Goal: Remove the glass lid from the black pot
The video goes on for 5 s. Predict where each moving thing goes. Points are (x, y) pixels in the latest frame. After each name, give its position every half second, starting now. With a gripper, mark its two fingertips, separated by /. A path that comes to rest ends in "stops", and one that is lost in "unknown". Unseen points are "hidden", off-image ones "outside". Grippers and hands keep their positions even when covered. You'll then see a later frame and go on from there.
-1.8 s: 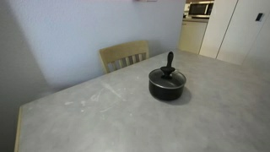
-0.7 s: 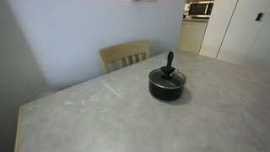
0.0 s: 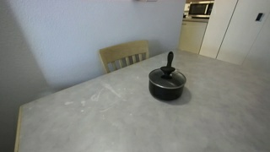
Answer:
gripper: outside outside (268, 11)/outside (221, 16)/(231, 28) (210, 22)/(220, 33) (208, 35)/(223, 44) (206, 48)/(227, 51) (192, 47)/(207, 52) (182, 59)/(193, 66) (179, 59)/(189, 67) (173, 60)/(180, 68)

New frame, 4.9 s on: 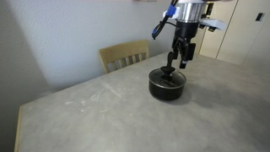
gripper: (175, 59)/(182, 68) (165, 58)/(171, 66) (159, 61)/(167, 69) (161, 67)/(169, 75) (165, 70)/(172, 77) (166, 71)/(169, 75) (168, 70)/(173, 73) (171, 56)/(176, 59) (170, 56)/(180, 62) (166, 66)/(176, 73) (162, 68)/(171, 75)

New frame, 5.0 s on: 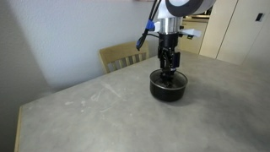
glass lid with black knob: (169, 79) (167, 77) (166, 76) (167, 72) (170, 63) (174, 53) (195, 47) (217, 47) (214, 59) (211, 70) (211, 73)
gripper: (162, 68)/(171, 75) (164, 71)/(168, 74) (164, 71)/(168, 74) (163, 67)/(168, 70) (166, 57)/(171, 59) (170, 47)/(175, 50) (195, 40)/(200, 42) (215, 42)/(222, 44) (211, 54)/(218, 57) (208, 66)/(215, 69) (208, 71)/(214, 73)

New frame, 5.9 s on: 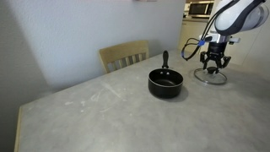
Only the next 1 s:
gripper: (205, 69)/(216, 73) (203, 63)/(218, 68) (205, 50)/(221, 54)

